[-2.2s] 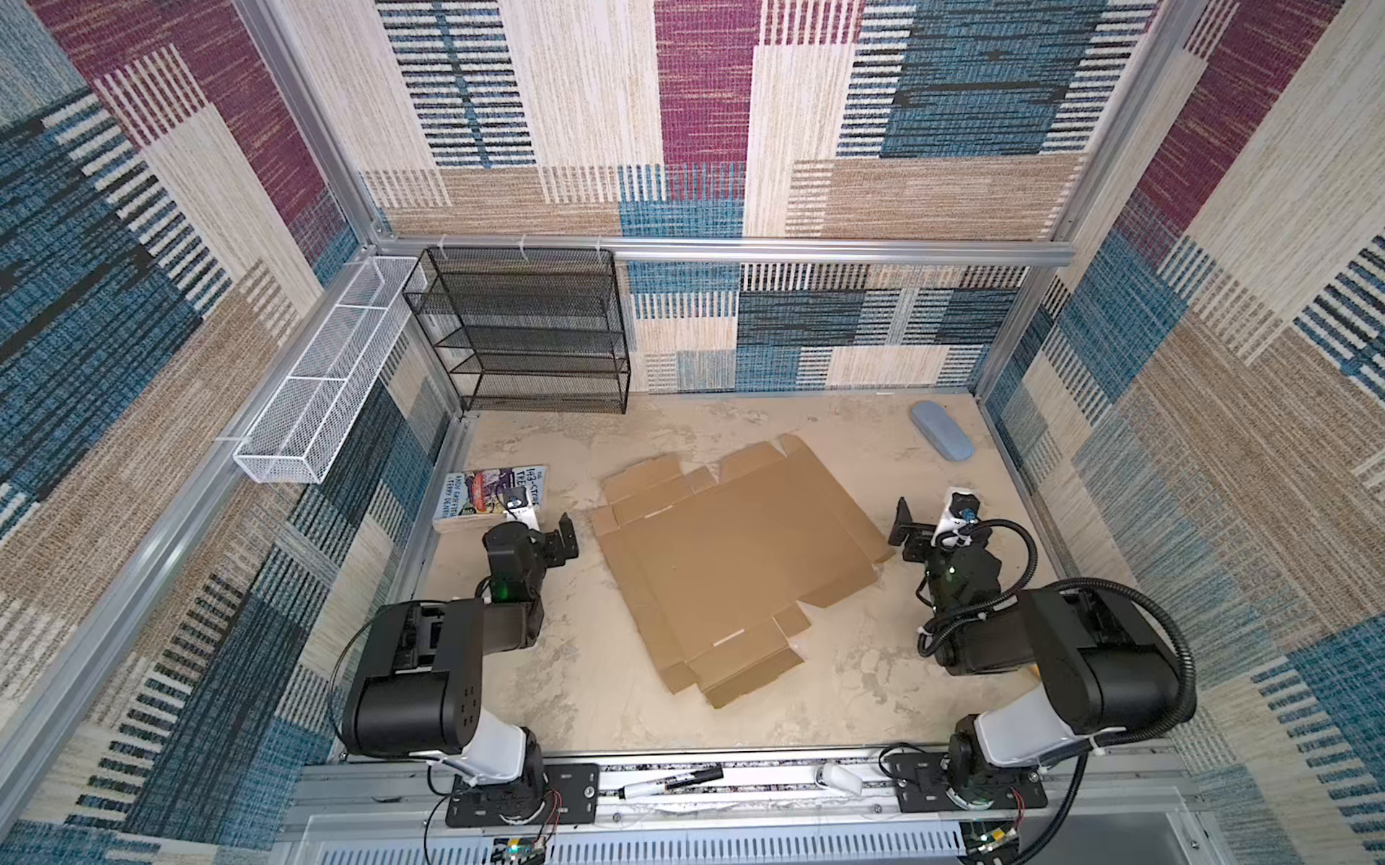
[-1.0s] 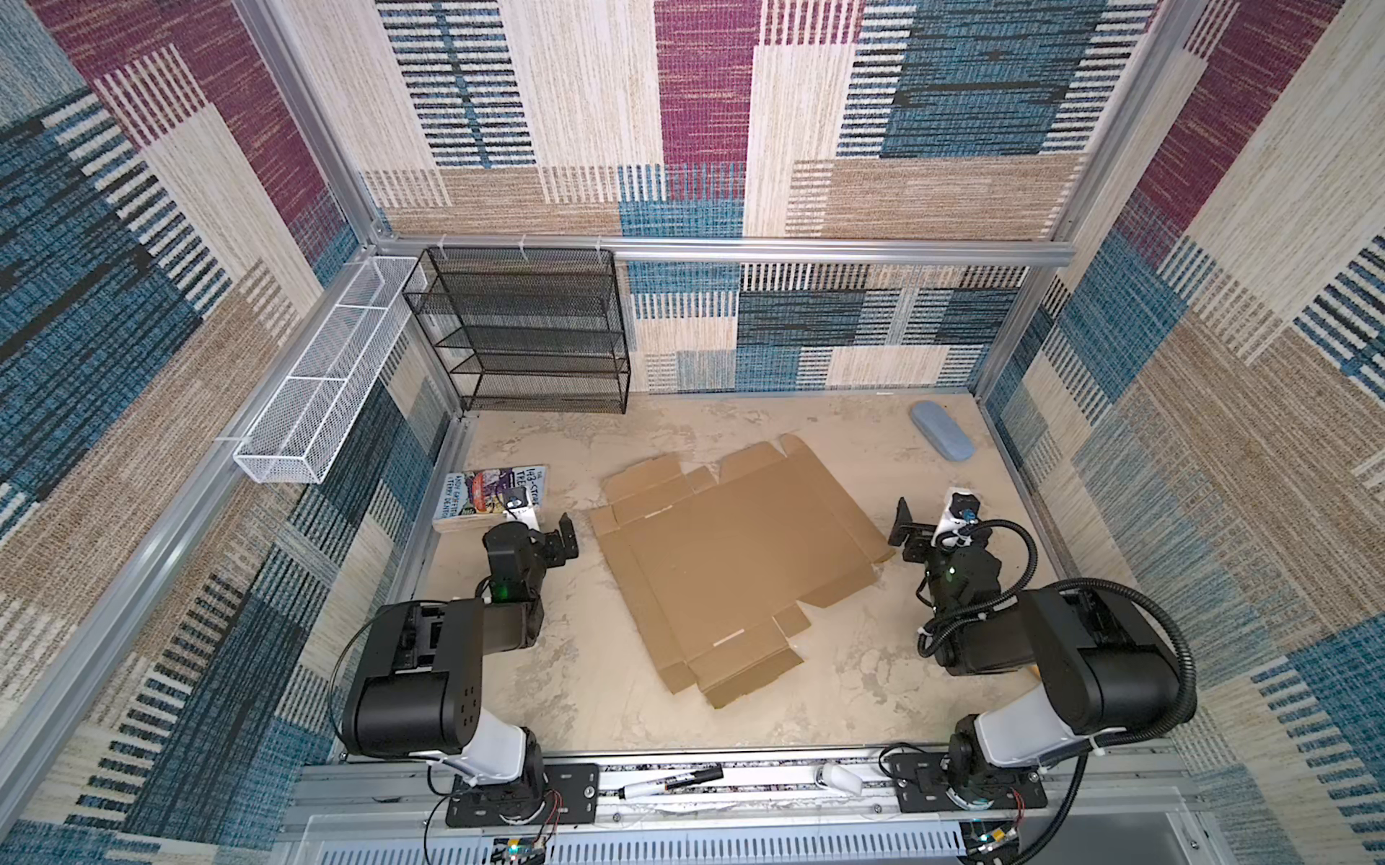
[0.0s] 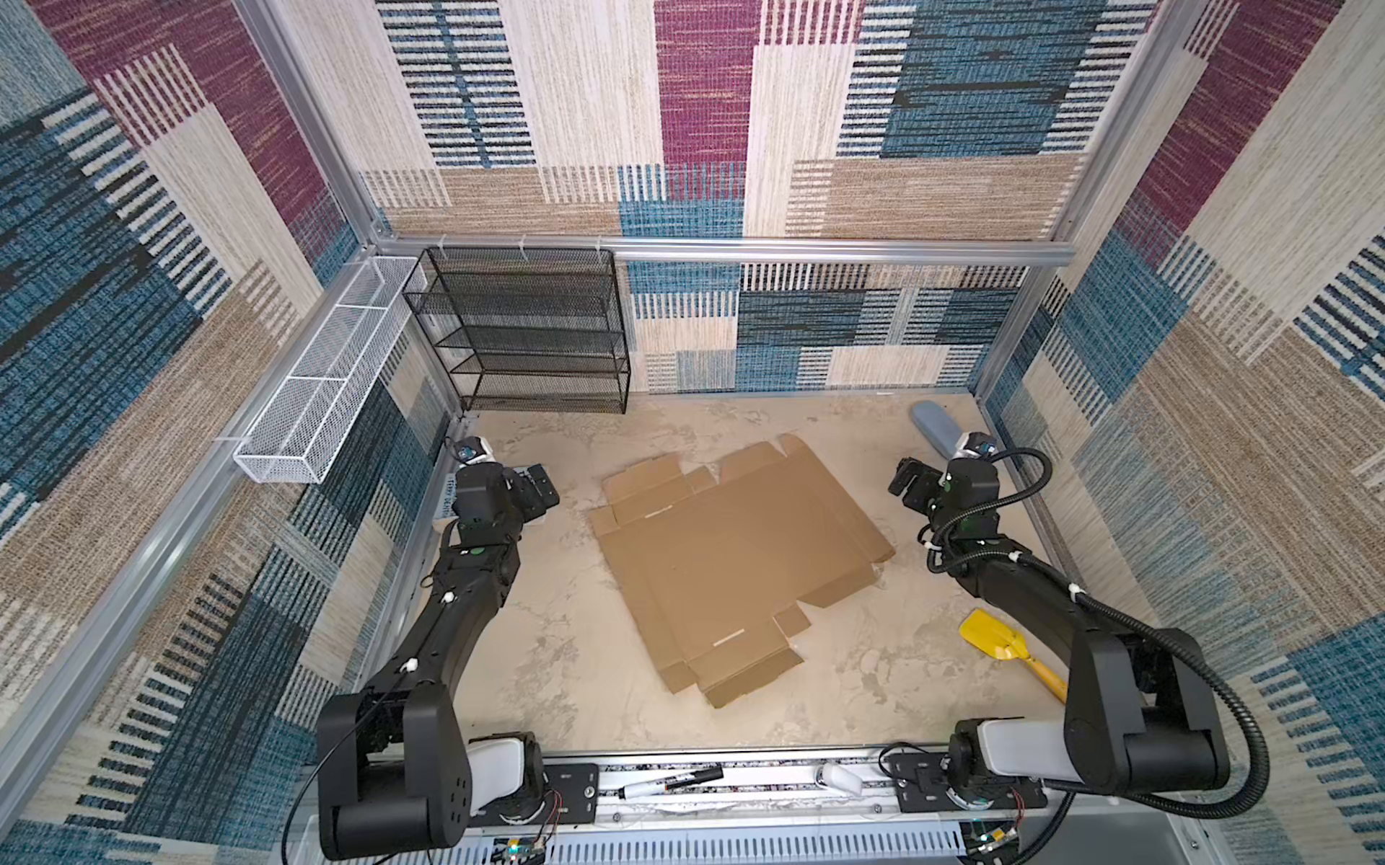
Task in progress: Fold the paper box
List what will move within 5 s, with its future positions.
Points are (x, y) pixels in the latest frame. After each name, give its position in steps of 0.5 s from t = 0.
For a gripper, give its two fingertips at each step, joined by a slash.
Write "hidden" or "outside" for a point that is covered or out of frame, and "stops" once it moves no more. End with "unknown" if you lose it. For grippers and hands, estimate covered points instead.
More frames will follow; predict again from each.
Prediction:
brown cardboard box blank: (738, 560) (738, 560) (738, 560) (738, 558) (744, 559) (757, 564) (762, 562) (758, 557) (757, 550) stops
robot's left gripper: (488, 494)/(540, 470) (575, 502)/(623, 489) (647, 524)/(649, 524) (649, 548)/(651, 547) (656, 566)/(657, 566) (700, 610)/(702, 610) (661, 562)/(662, 561) (641, 593)/(642, 592) (655, 605)/(656, 604) (688, 600)/(689, 600) (698, 501)/(699, 500)
robot's right gripper: (902, 462)/(952, 485) (841, 504)/(886, 518) (823, 520)/(828, 521) (812, 525)/(814, 526) (803, 506)/(807, 507) (773, 487)/(781, 489) (801, 500)/(814, 502) (794, 499)/(805, 500) (772, 481)/(782, 481) (761, 480)/(773, 479) (795, 547)/(801, 547)

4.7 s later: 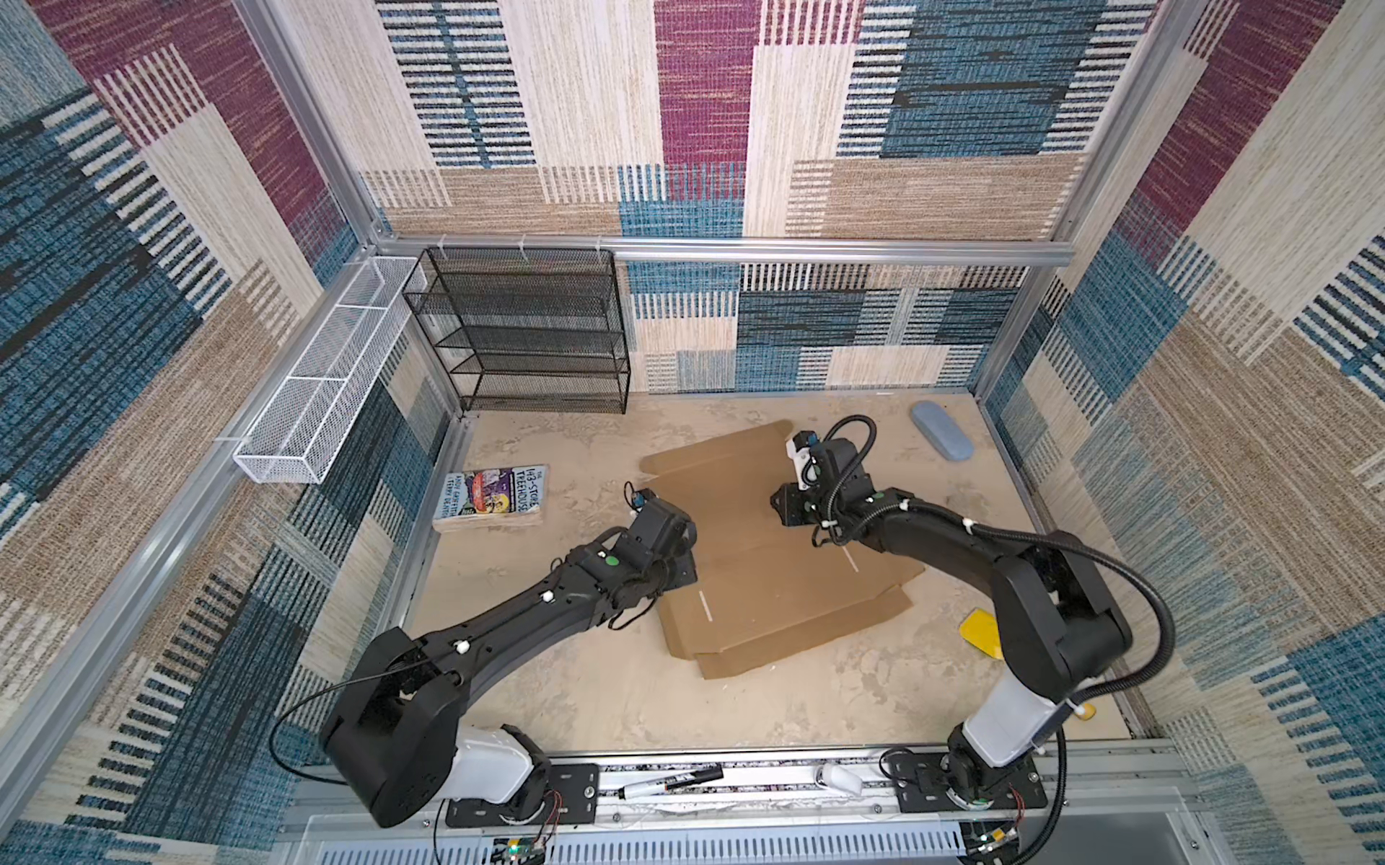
brown cardboard box blank: (764, 547) (764, 547) (757, 547) (747, 550) (736, 553) (734, 554) (734, 551) (725, 546) (711, 547) stops
robot's left gripper: (678, 561)/(680, 561) (717, 484)/(719, 484) (703, 501)/(704, 501) (679, 527)/(680, 527) (700, 584)/(701, 584) (660, 552)/(661, 551) (633, 574)/(634, 573) (634, 580)/(636, 579) (657, 623)/(658, 622) (669, 601)/(671, 600) (645, 599)/(646, 599)
robot's right gripper: (773, 500)/(785, 499) (796, 566)/(801, 566) (781, 587)/(786, 588) (789, 560)/(795, 561) (782, 511)/(791, 512) (785, 515)/(796, 514) (798, 560)/(808, 561) (782, 537)/(791, 538) (748, 501)/(755, 501) (745, 499)/(755, 498) (764, 566)/(773, 565)

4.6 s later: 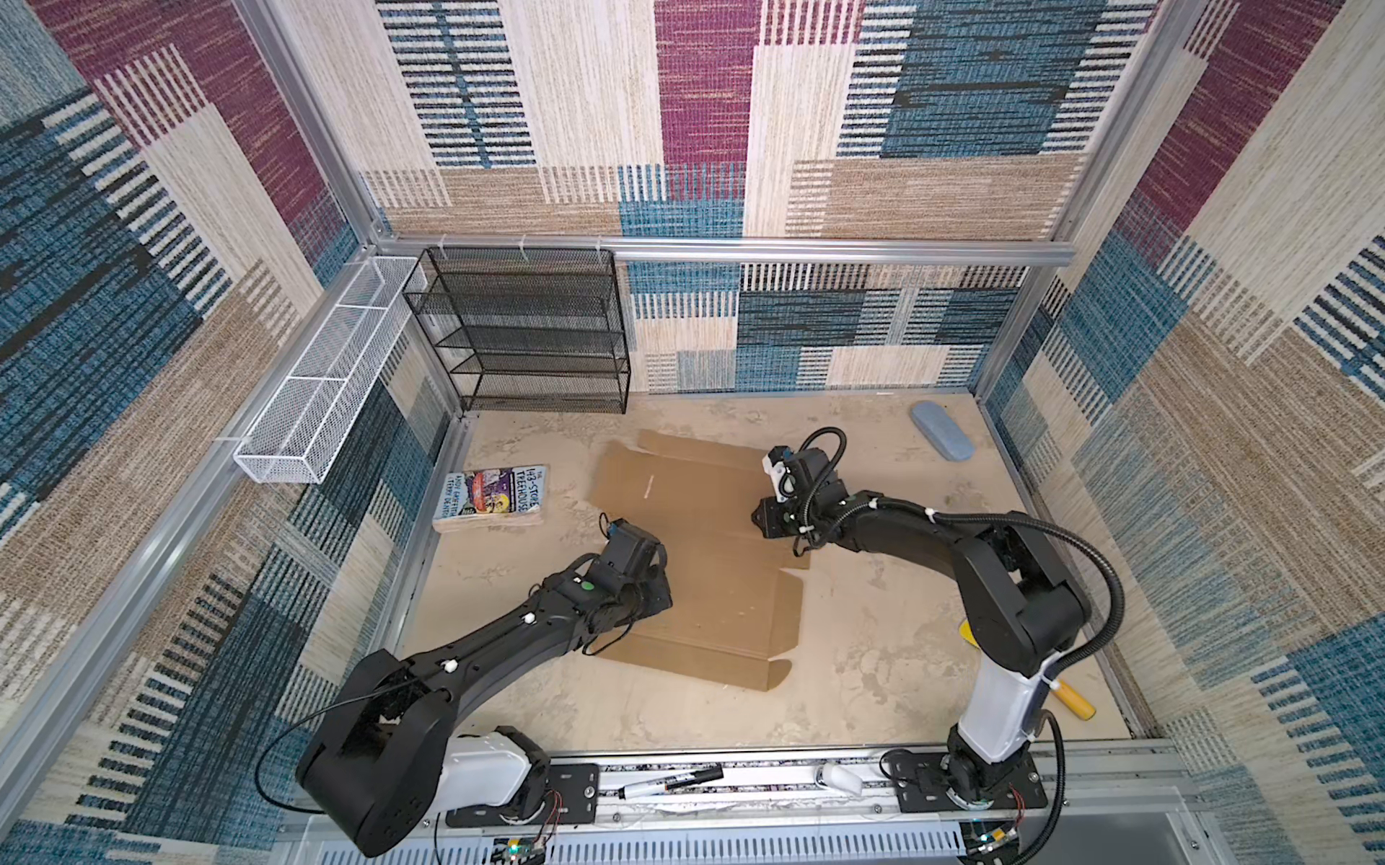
brown cardboard box blank: (708, 547) (712, 553) (717, 560) (707, 570) (699, 575) (699, 575) (699, 575) (695, 572) (688, 566) stops
robot's left gripper: (658, 592)/(659, 592) (652, 594)/(654, 594) (665, 609)/(666, 609) (633, 616)/(660, 606) (581, 531)/(633, 518) (590, 504)/(624, 495) (584, 508)/(617, 500) (579, 506)/(614, 498) (567, 499)/(605, 493) (561, 502)/(599, 496) (585, 498)/(606, 493)
robot's right gripper: (755, 517)/(764, 516) (763, 567)/(772, 567) (750, 555)/(758, 555) (746, 543)/(759, 542) (738, 540)/(762, 537) (739, 556)/(762, 553) (731, 554)/(754, 552) (724, 553)/(746, 551) (717, 546)/(738, 544) stops

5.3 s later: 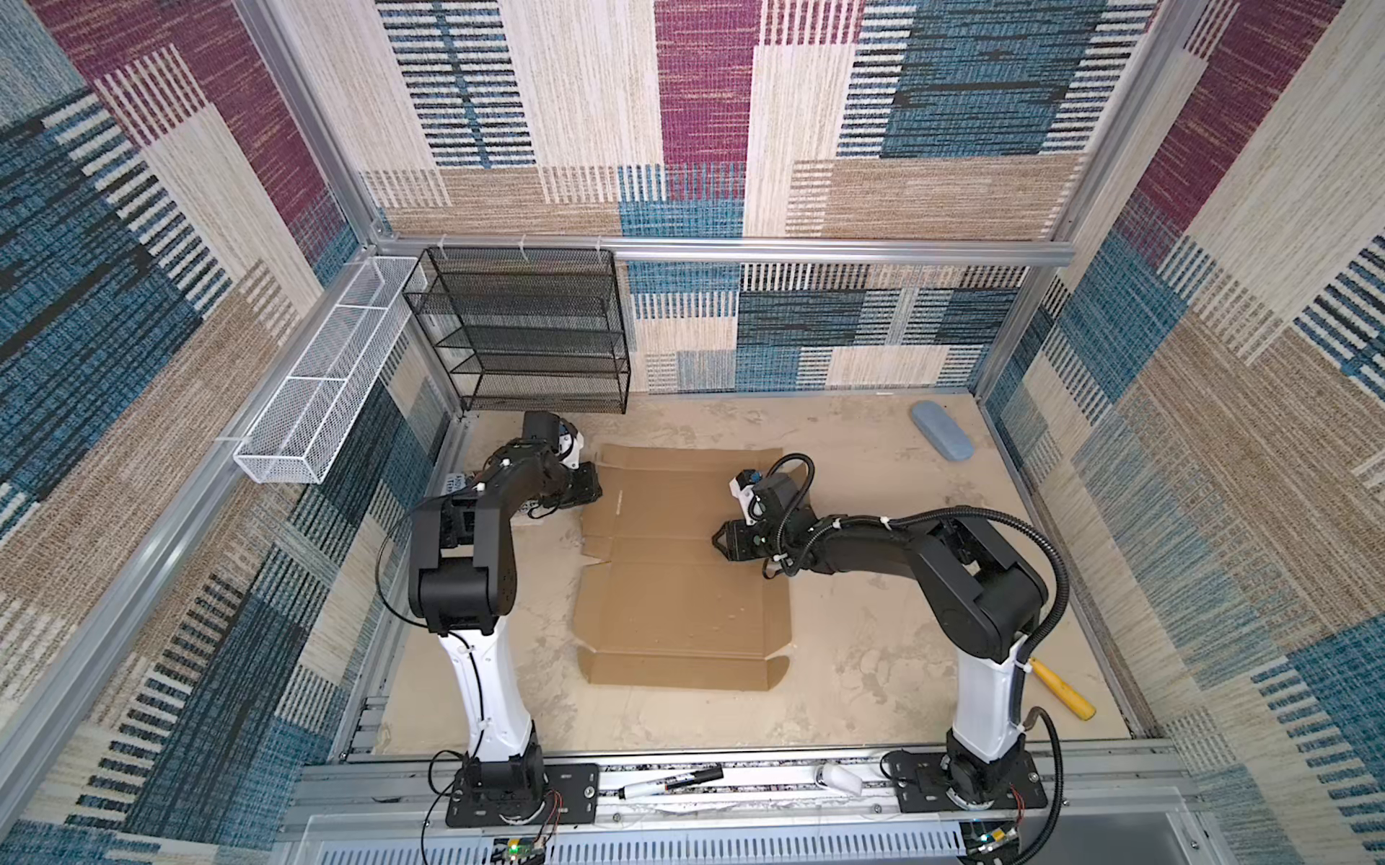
brown cardboard box blank: (686, 560) (692, 560) (714, 569) (738, 566) (760, 564) (768, 562) (770, 562) (772, 567) stops
robot's left gripper: (590, 495)/(602, 492) (593, 495)/(594, 495) (608, 507)/(609, 506) (625, 518)/(626, 518) (641, 516)/(643, 516) (648, 516)/(649, 516) (653, 520)/(655, 520) stops
robot's right gripper: (717, 542)/(738, 540) (720, 541)/(742, 537) (718, 501)/(755, 500) (724, 448)/(756, 473) (742, 425)/(763, 464) (751, 416)/(768, 458) (755, 424)/(769, 461) (762, 434)/(772, 461) (767, 444)/(775, 465) stops

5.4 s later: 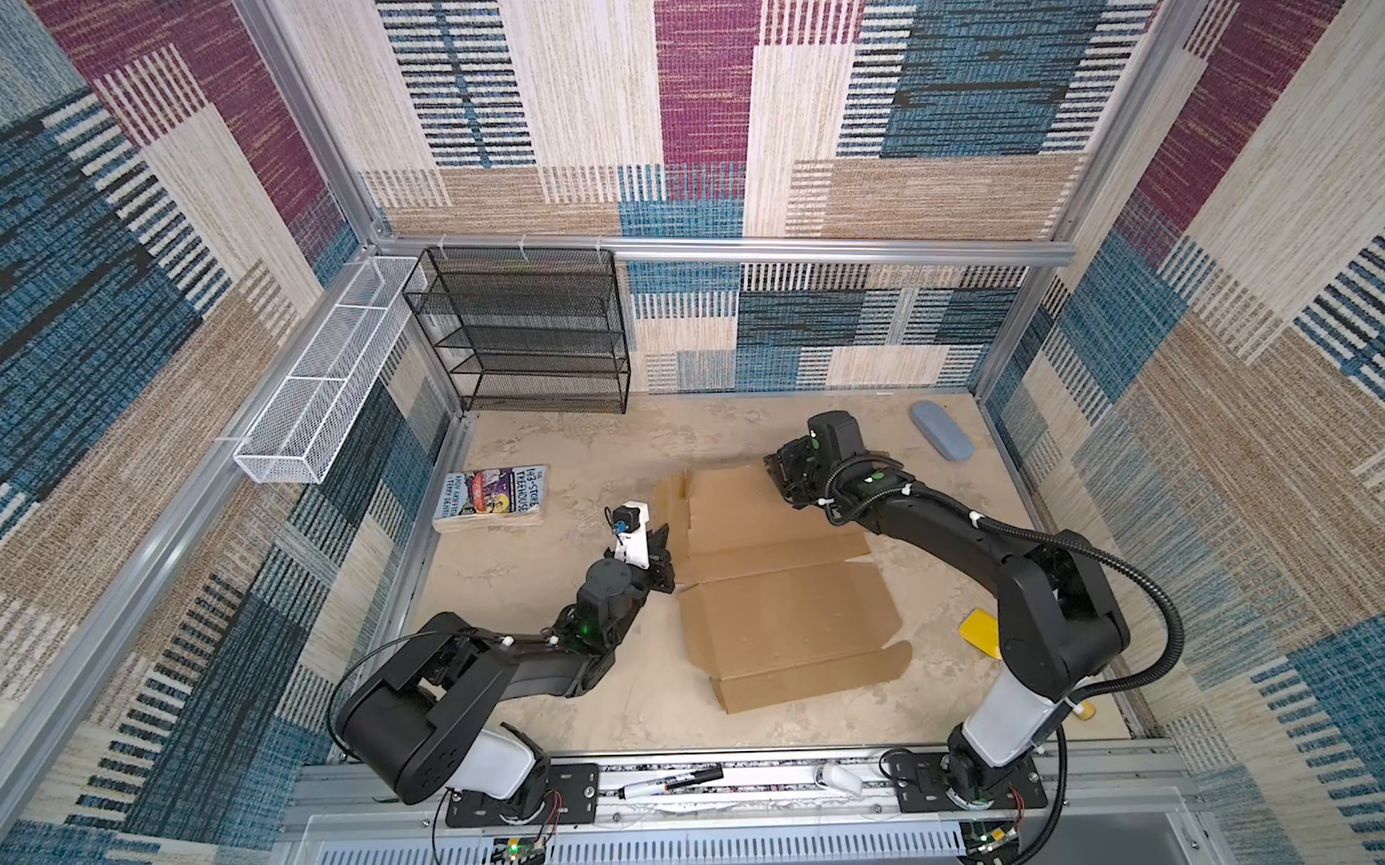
robot's left gripper: (664, 526)/(666, 526) (664, 528)/(666, 528) (660, 528)/(663, 528) (636, 526)/(662, 528) (632, 545)/(662, 547) (657, 568)/(686, 570) (679, 574)/(706, 573) (674, 577)/(708, 574) (685, 573)/(717, 568) (703, 564)/(733, 560) (721, 565)/(748, 562)

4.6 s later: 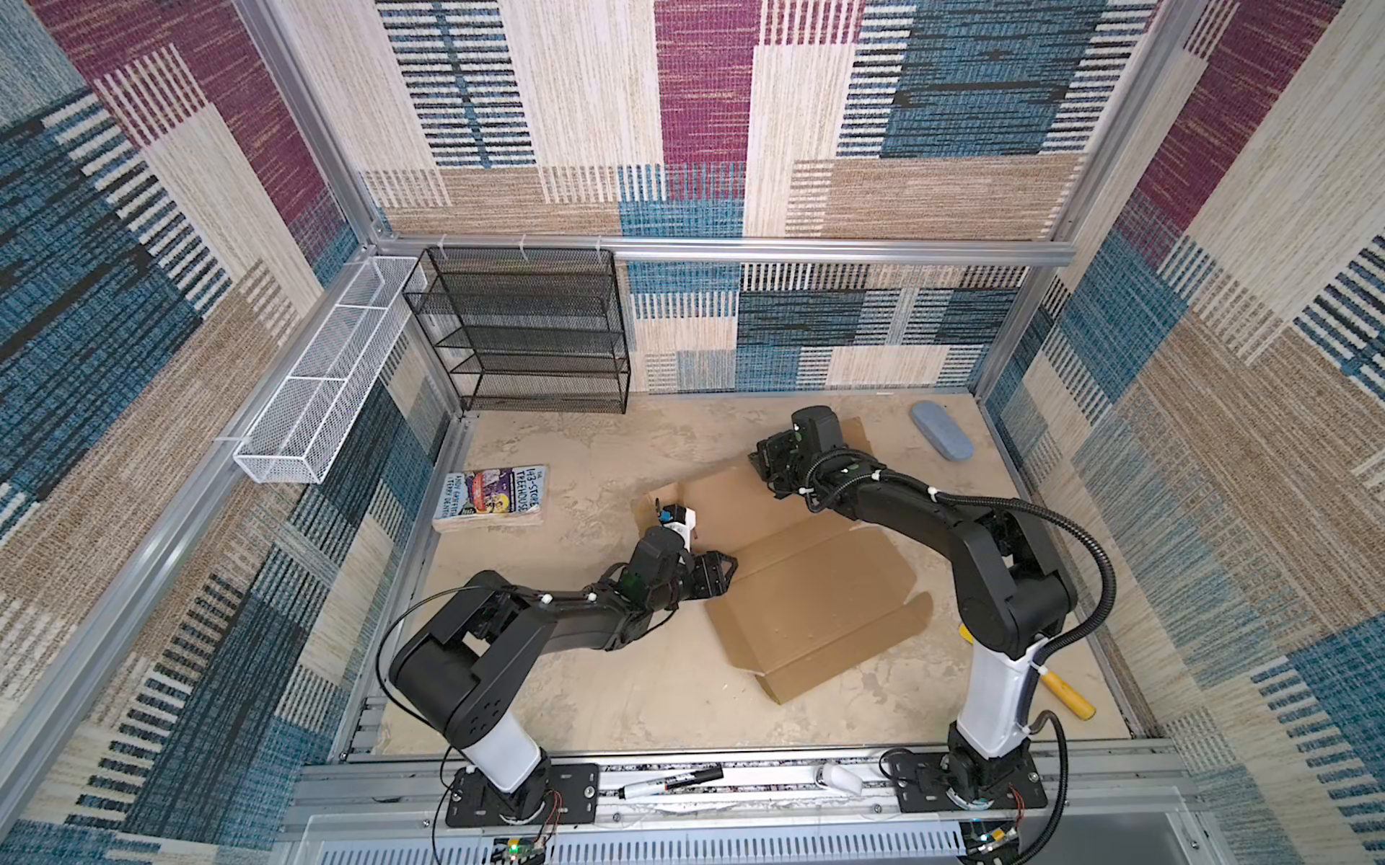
brown cardboard box blank: (783, 554) (783, 556) (781, 546) (776, 537) (767, 532) (764, 528) (770, 526) (777, 529) (786, 534) stops
robot's left gripper: (707, 566)/(736, 562) (723, 565)/(750, 562) (718, 555)/(746, 552) (659, 543)/(693, 542) (596, 553)/(634, 549) (609, 563)/(635, 560) (654, 558)/(679, 559) (670, 554)/(698, 557) (674, 558)/(706, 561) (678, 554)/(708, 555) (687, 549)/(706, 548)

